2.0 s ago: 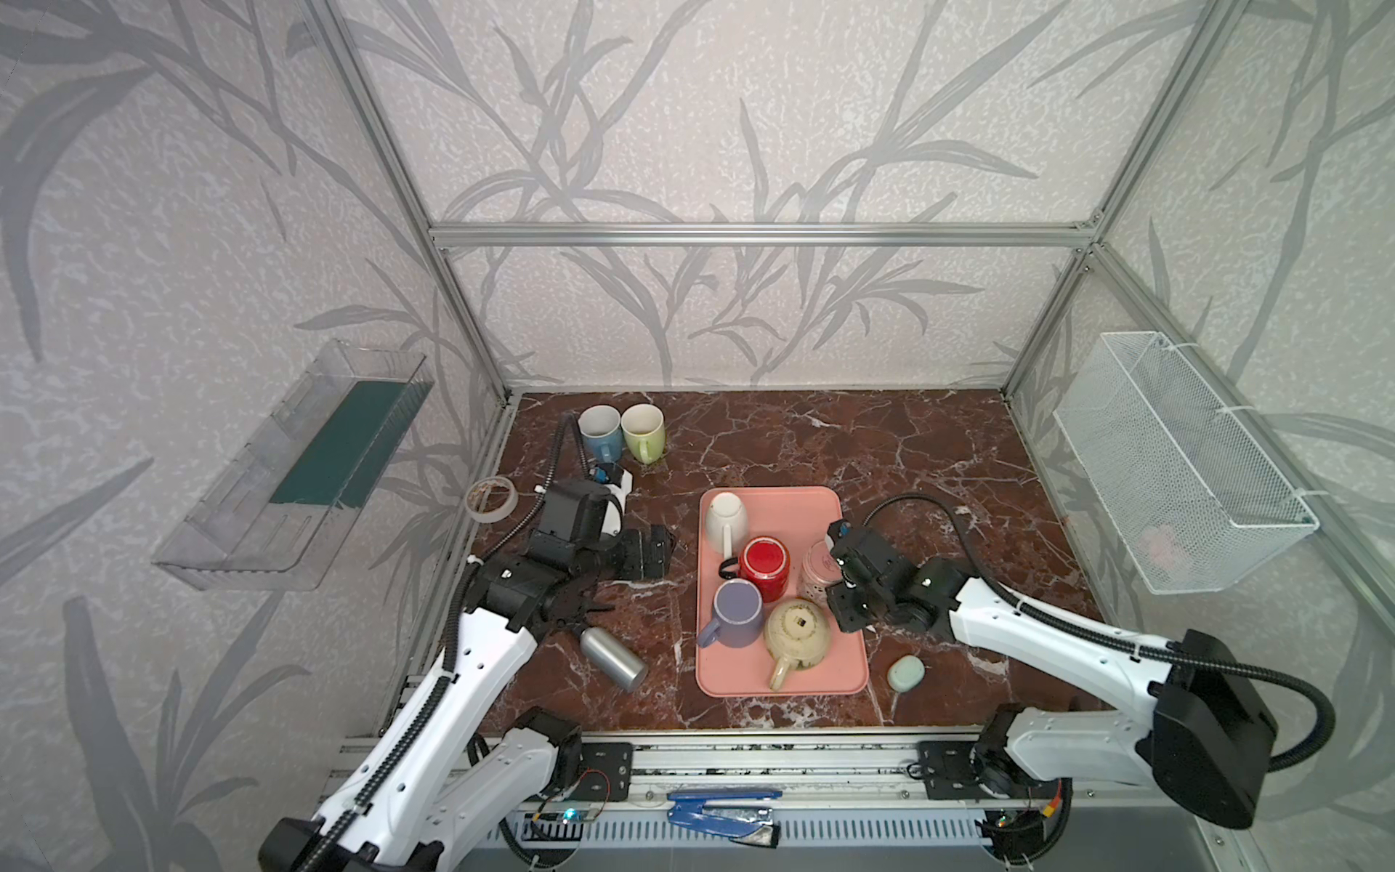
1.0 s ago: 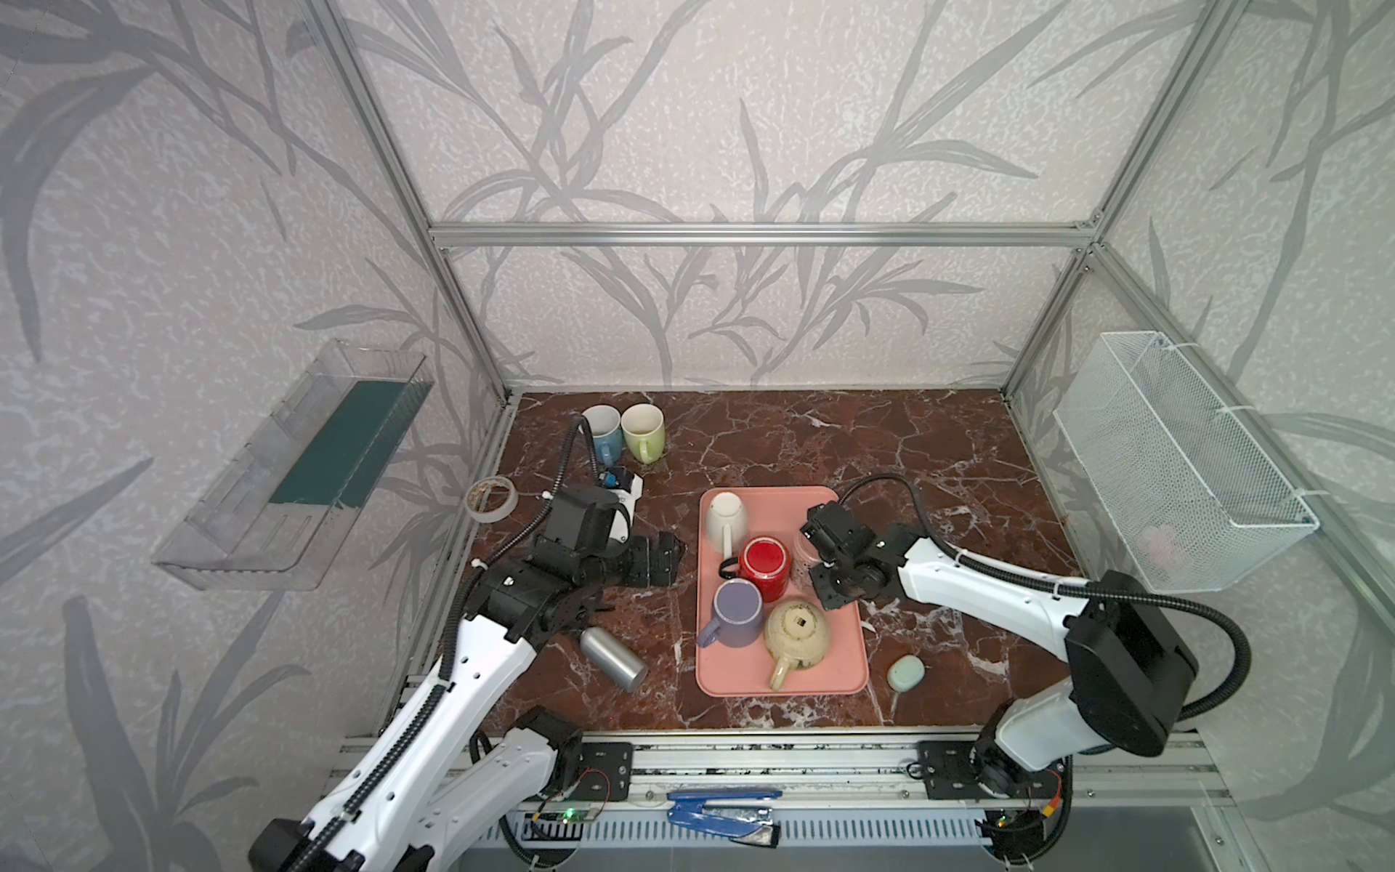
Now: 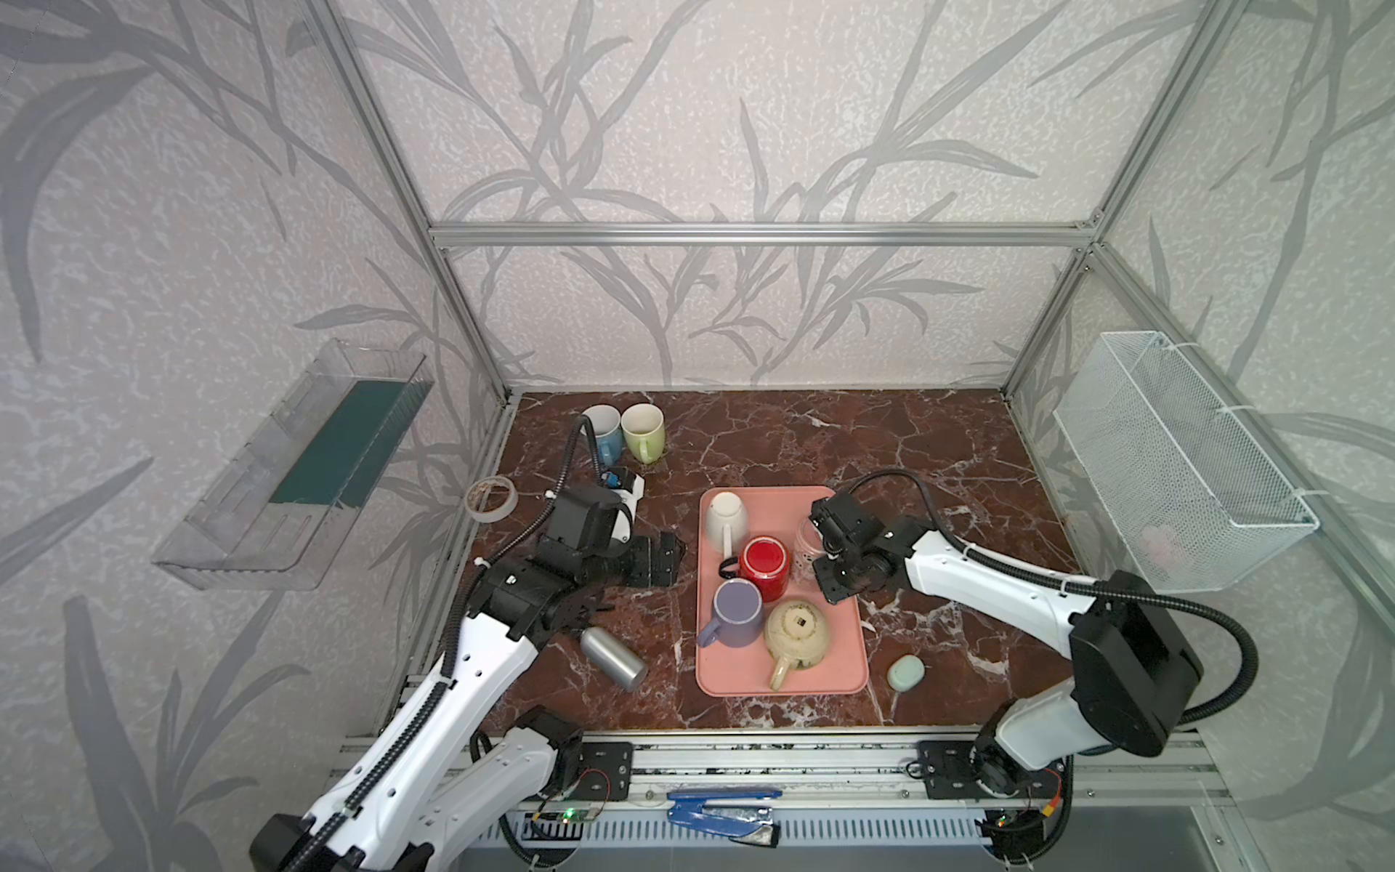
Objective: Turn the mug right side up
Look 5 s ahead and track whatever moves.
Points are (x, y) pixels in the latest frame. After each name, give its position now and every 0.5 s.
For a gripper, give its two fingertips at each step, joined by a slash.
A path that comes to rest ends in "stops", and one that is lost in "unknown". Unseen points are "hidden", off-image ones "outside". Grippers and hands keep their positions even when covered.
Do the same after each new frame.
pink patterned mug: (817, 556) (815, 537) (811, 518) (807, 501) (789, 483) (777, 466) (773, 447) (765, 436) stops
left gripper: (684, 543)/(676, 580) (684, 543)/(676, 580) (694, 544)/(682, 580) (717, 547)/(697, 582) (737, 530)/(714, 561) (752, 503)/(730, 533) (756, 488)/(735, 519) (761, 475)/(741, 504) (762, 477)/(746, 500) stops
right gripper: (815, 567)/(826, 591) (823, 560)/(832, 579) (825, 549)/(832, 564) (815, 533)/(823, 544) (795, 517)/(804, 528) (783, 500)/(792, 511) (778, 480)/(787, 490) (772, 471)/(780, 480) stops

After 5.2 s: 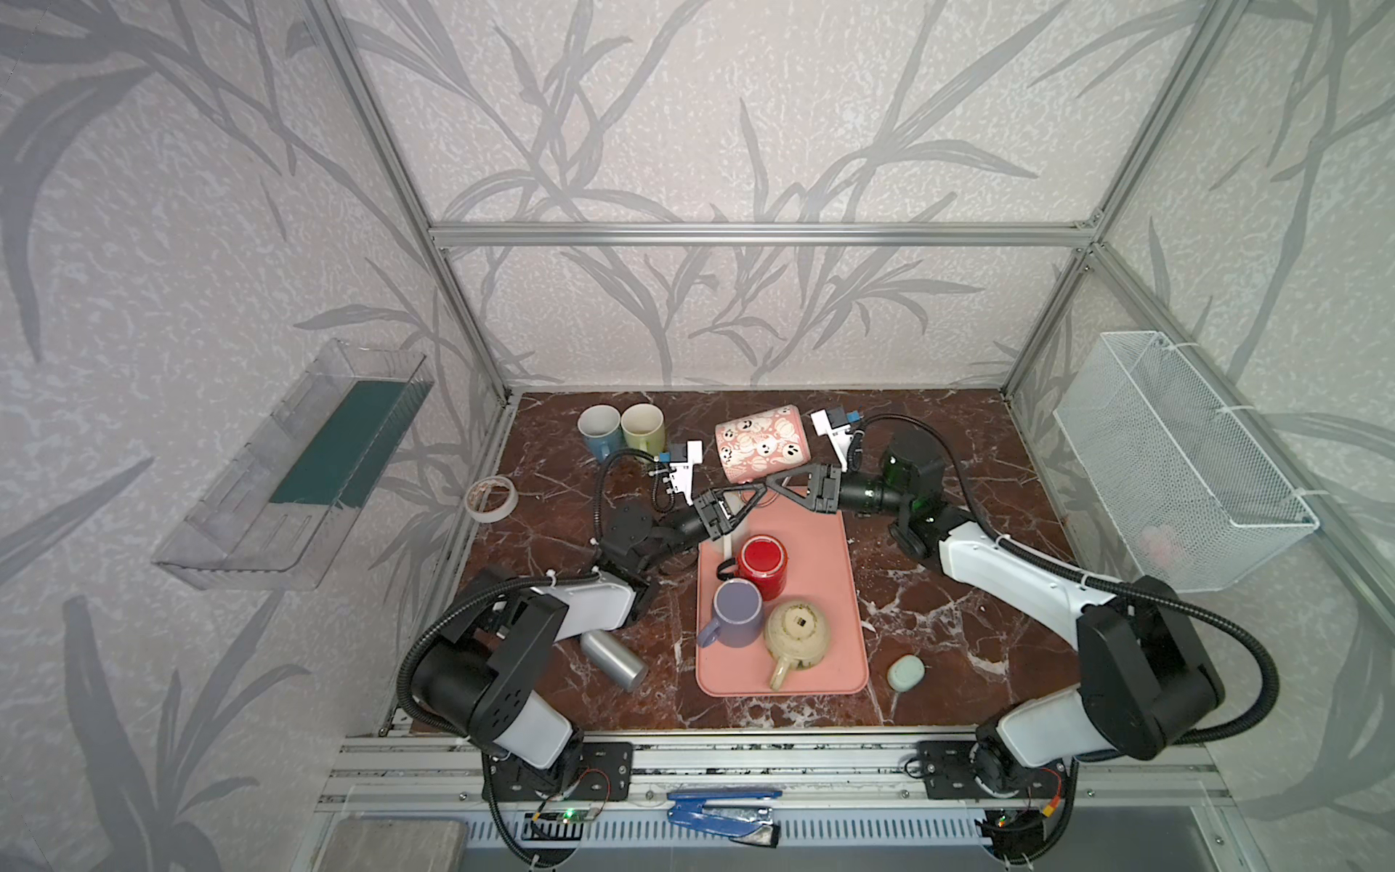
pink patterned mug: (761, 445) (759, 454) (744, 469) (729, 478) (724, 458) (717, 429) (713, 424) (699, 427) stops
left gripper: (767, 484)/(756, 499) (762, 491)/(753, 505) (745, 500)/(738, 513) (730, 504)/(723, 518) (726, 484)/(719, 501) (714, 453)/(712, 470) (712, 443)/(712, 459) (702, 443)/(706, 454) (695, 444)/(703, 453) stops
right gripper: (767, 477)/(776, 490) (765, 488)/(774, 503) (765, 492)/(774, 508) (766, 494)/(774, 511) (769, 499)/(774, 517) (781, 510)/(784, 527) (788, 512)/(790, 530) (789, 505)/(791, 523) stops

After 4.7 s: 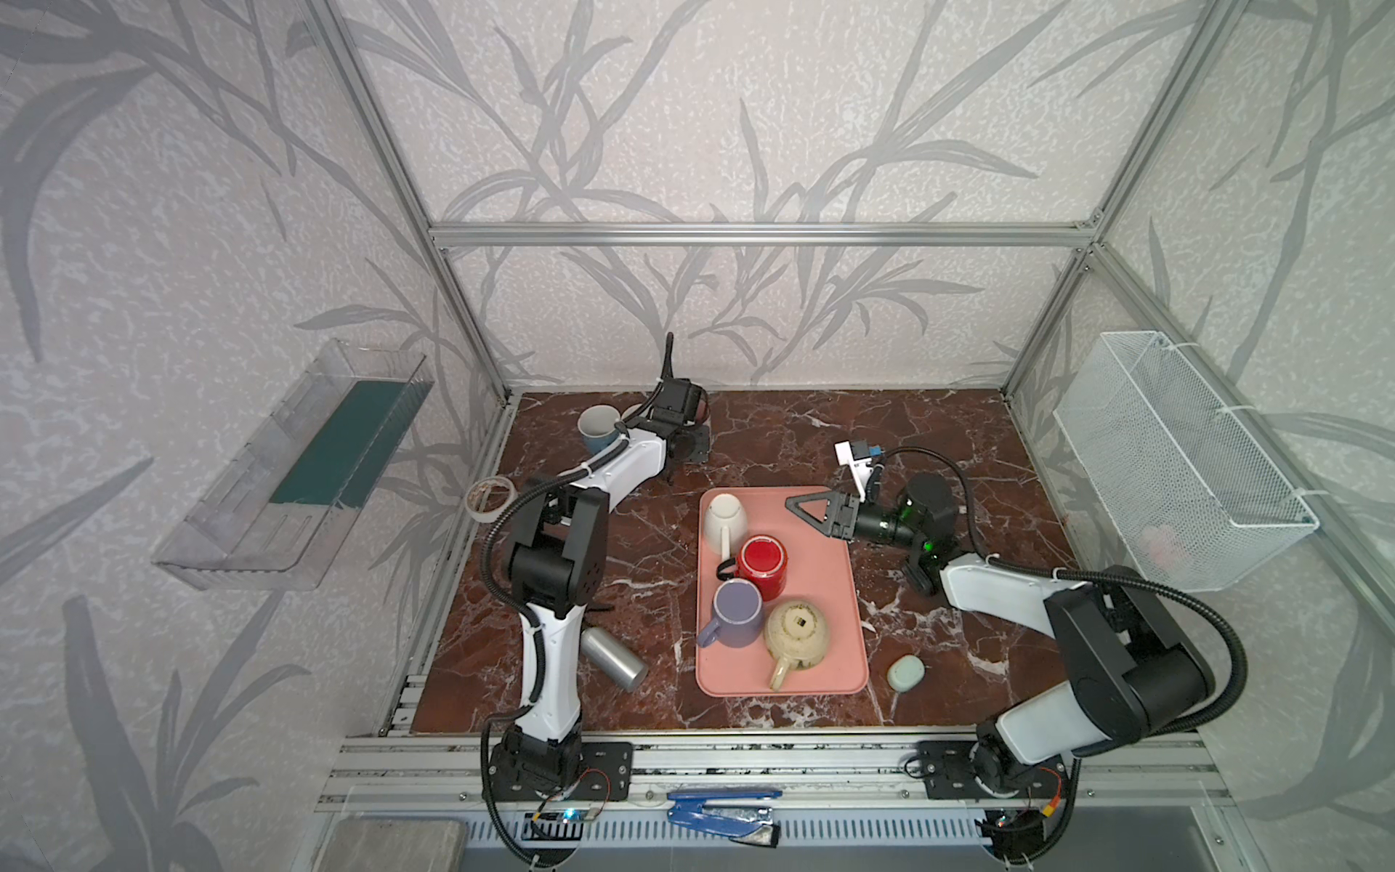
left gripper: (689, 447)/(702, 453) (684, 447)/(704, 453) (700, 424)/(713, 446) (708, 419)/(713, 449) (671, 461)/(674, 499) (647, 504)/(648, 547) (632, 549)/(632, 595) stops
right gripper: (789, 497)/(791, 514) (789, 497)/(791, 514) (797, 513)/(804, 532) (802, 532)/(815, 556) (769, 526)/(783, 559) (738, 524)/(751, 560) (706, 525)/(719, 560) (708, 524)/(722, 554) (710, 522)/(724, 549) (711, 520)/(725, 542) (711, 519)/(724, 536)

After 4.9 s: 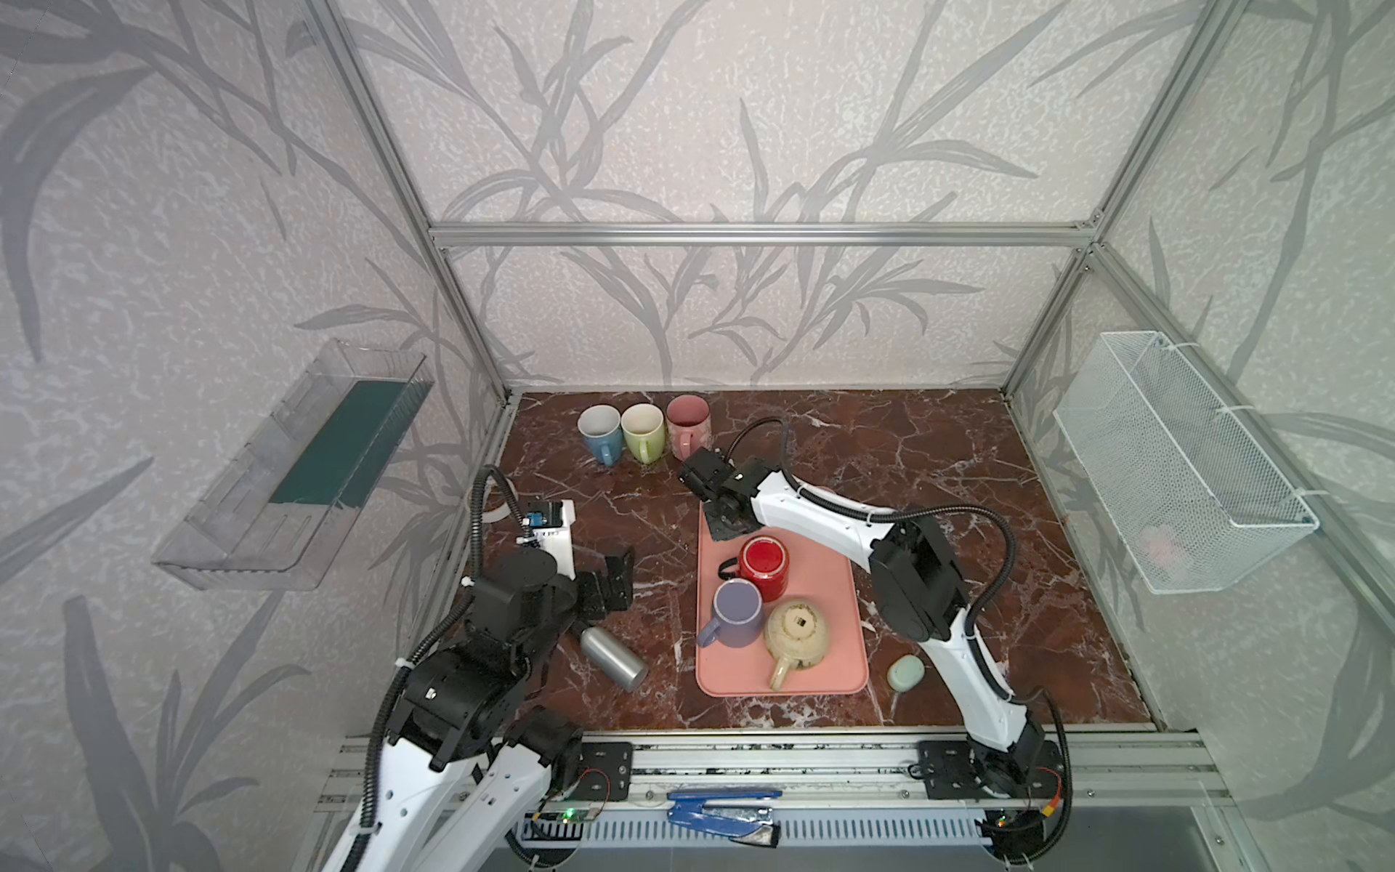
white mug: hidden hidden hidden (721, 512) (723, 509) (736, 510) (774, 498) (804, 477) (798, 467) stops
left gripper: (632, 554)/(632, 602) (632, 554)/(632, 602) (632, 554)/(632, 602) (636, 554)/(636, 602) (642, 554)/(640, 600) (652, 554)/(646, 599) (689, 549)/(674, 592) (730, 539)/(706, 581) (759, 522)/(733, 560) (777, 515)/(749, 550) (789, 505)/(762, 539)
right gripper: (711, 519)/(724, 536) (712, 519)/(724, 535) (713, 519)/(724, 534) (720, 521)/(729, 538) (735, 528)/(744, 544) (758, 533)/(767, 547) (788, 524)/(797, 536) (806, 505)/(815, 516) (800, 497)/(809, 508) stops

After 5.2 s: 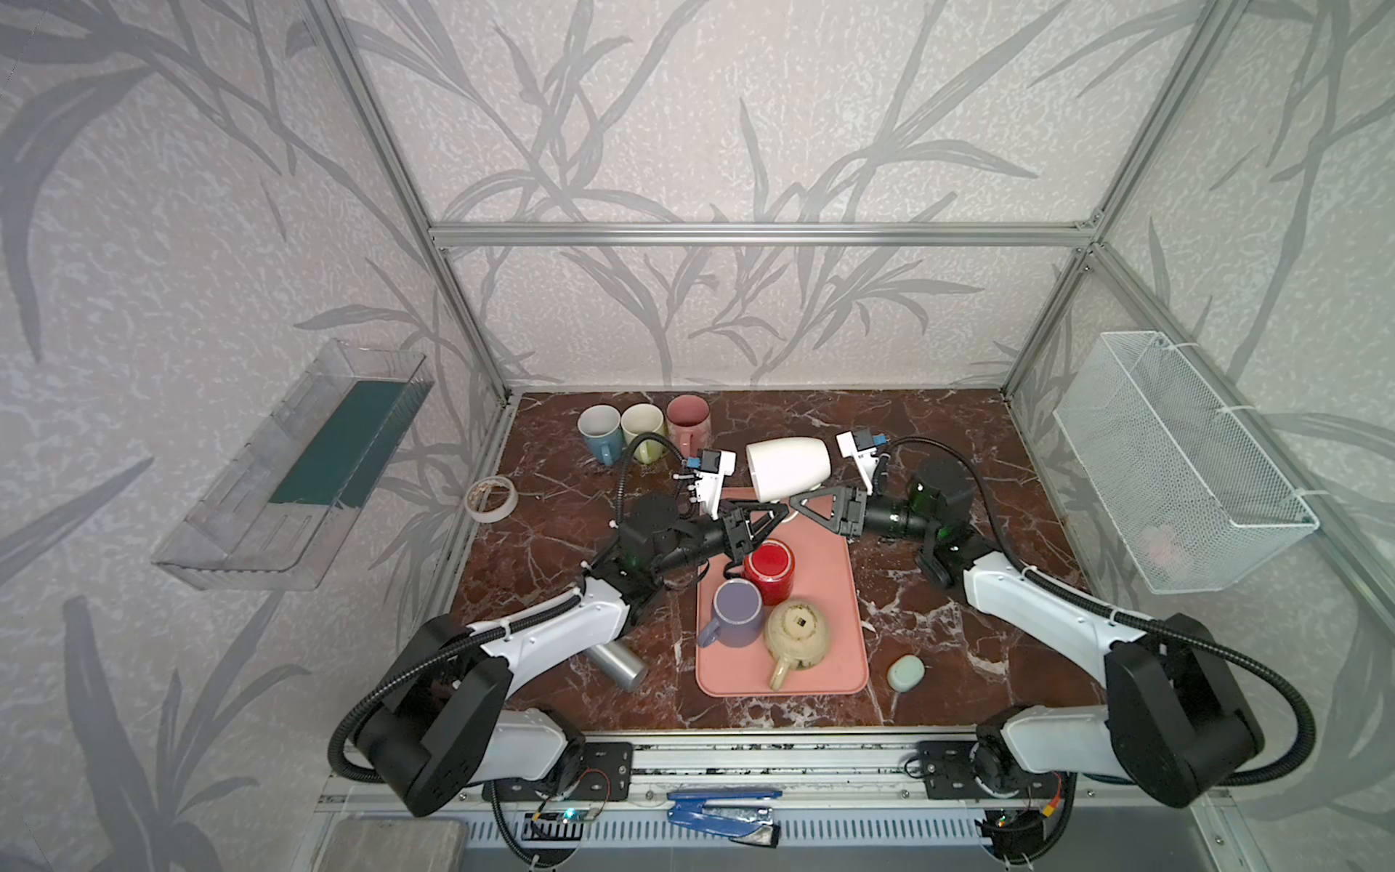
white mug: (787, 469) (787, 464) (789, 462) (784, 464) (776, 465) (761, 474) (752, 454) (748, 434) hidden hidden hidden
left gripper: (793, 501)/(767, 534) (793, 499)/(774, 521) (791, 497)/(778, 512) (786, 499)/(776, 514) (779, 500)/(770, 515) (766, 507)/(759, 520) (756, 484)/(753, 499) (750, 457)/(754, 471) (749, 447)/(759, 453) (738, 447)/(749, 452) (732, 449)/(745, 453)
right gripper: (789, 497)/(798, 508) (789, 495)/(798, 508) (789, 490)/(798, 508) (789, 492)/(796, 512) (793, 498)/(797, 518) (806, 508)/(810, 526) (813, 516)/(825, 544) (816, 523)/(838, 561) stops

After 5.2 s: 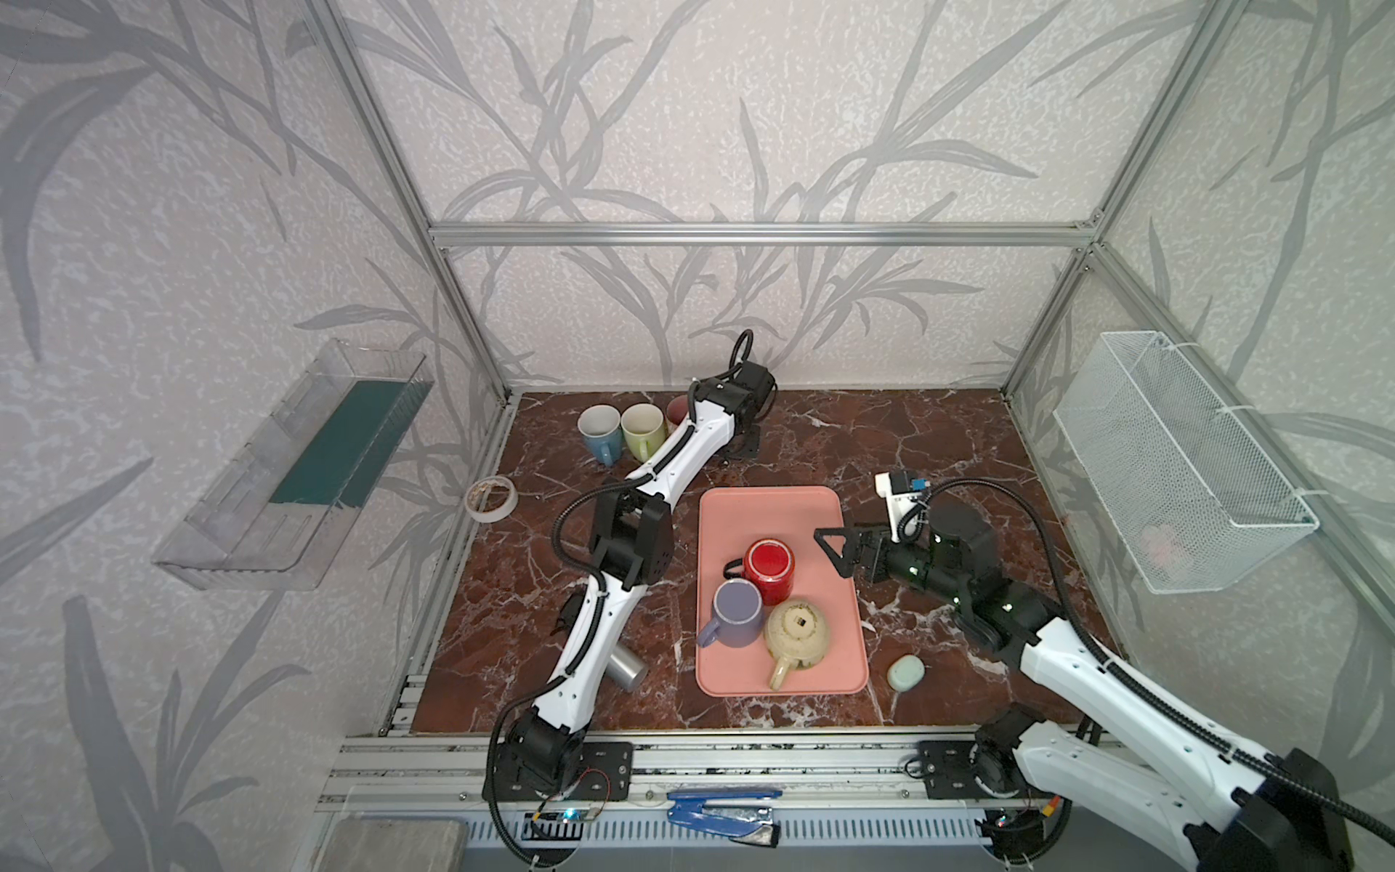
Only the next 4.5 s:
red mug: (767, 571) (767, 571) (767, 571) (767, 571) (767, 571) (767, 571) (767, 564) (771, 551) (778, 537) (782, 534)
left gripper: (730, 449)/(743, 453) (728, 447)/(754, 447) (746, 431)/(769, 439) (752, 439)/(763, 463) (729, 493)/(725, 535) (700, 538)/(695, 584) (698, 540)/(695, 587) (707, 537)/(704, 583) (739, 529)/(732, 561) (762, 525)/(753, 549)
right gripper: (813, 530)/(839, 571) (813, 530)/(839, 573) (812, 534)/(836, 576) (808, 553)/(833, 594) (798, 579)/(821, 619) (780, 576)/(798, 617) (771, 567)/(787, 605) (772, 553)/(785, 588) (797, 533)/(805, 568) (807, 528)/(820, 563)

